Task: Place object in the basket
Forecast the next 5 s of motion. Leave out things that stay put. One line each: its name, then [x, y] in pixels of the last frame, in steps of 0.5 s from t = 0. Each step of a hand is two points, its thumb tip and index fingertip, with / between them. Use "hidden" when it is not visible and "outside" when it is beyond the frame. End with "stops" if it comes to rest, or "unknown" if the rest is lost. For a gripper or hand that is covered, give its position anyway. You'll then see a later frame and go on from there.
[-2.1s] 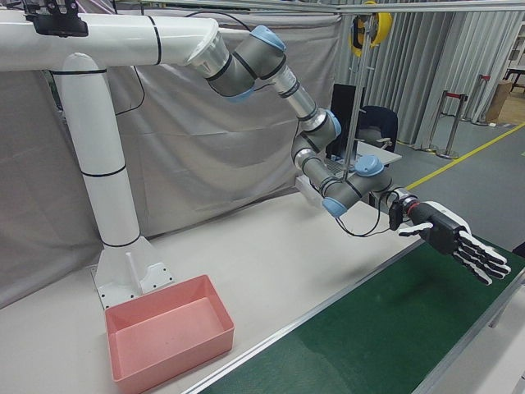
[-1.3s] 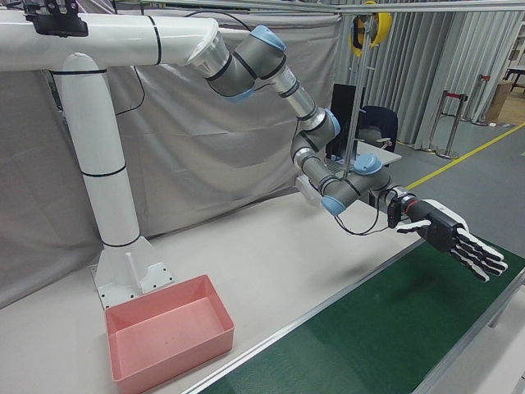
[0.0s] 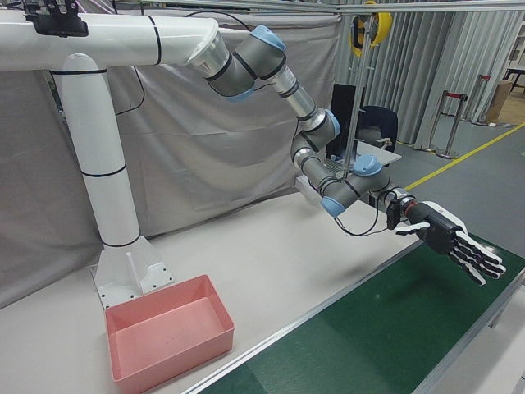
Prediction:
yellow-capped drink bottle: hidden hidden hidden hidden hidden hidden [244, 392] [255, 389] [267, 384] [277, 378] [287, 372]
five-fingered robot hand: [395, 231]/[500, 260] [396, 232]/[501, 261] [397, 232]/[501, 261] [398, 233]/[501, 263] [393, 238]/[502, 273] [389, 244]/[502, 283] [380, 251]/[497, 296] [349, 270]/[465, 331] [318, 289]/[432, 367] [305, 301]/[413, 377] [293, 313]/[395, 385]

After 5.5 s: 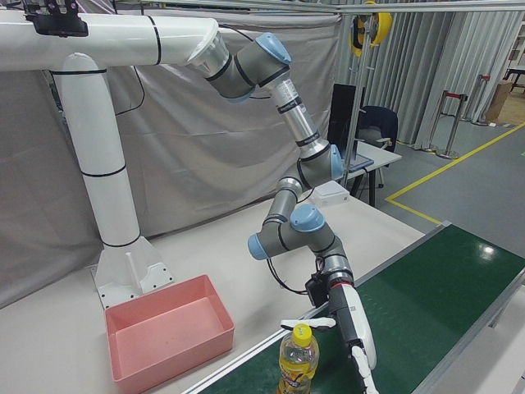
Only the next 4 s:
yellow-capped drink bottle: [297, 366] [301, 363] [304, 359] [295, 345] [252, 324] [165, 305] [144, 304] [133, 309] [122, 315]
five-fingered robot hand: [281, 324]/[377, 392] [283, 339]/[342, 388] [284, 354]/[308, 382] [274, 347]/[282, 367] [235, 321]/[240, 346] [156, 293]/[152, 329] [141, 285]/[123, 334] [136, 276]/[119, 343] [130, 266]/[125, 353]

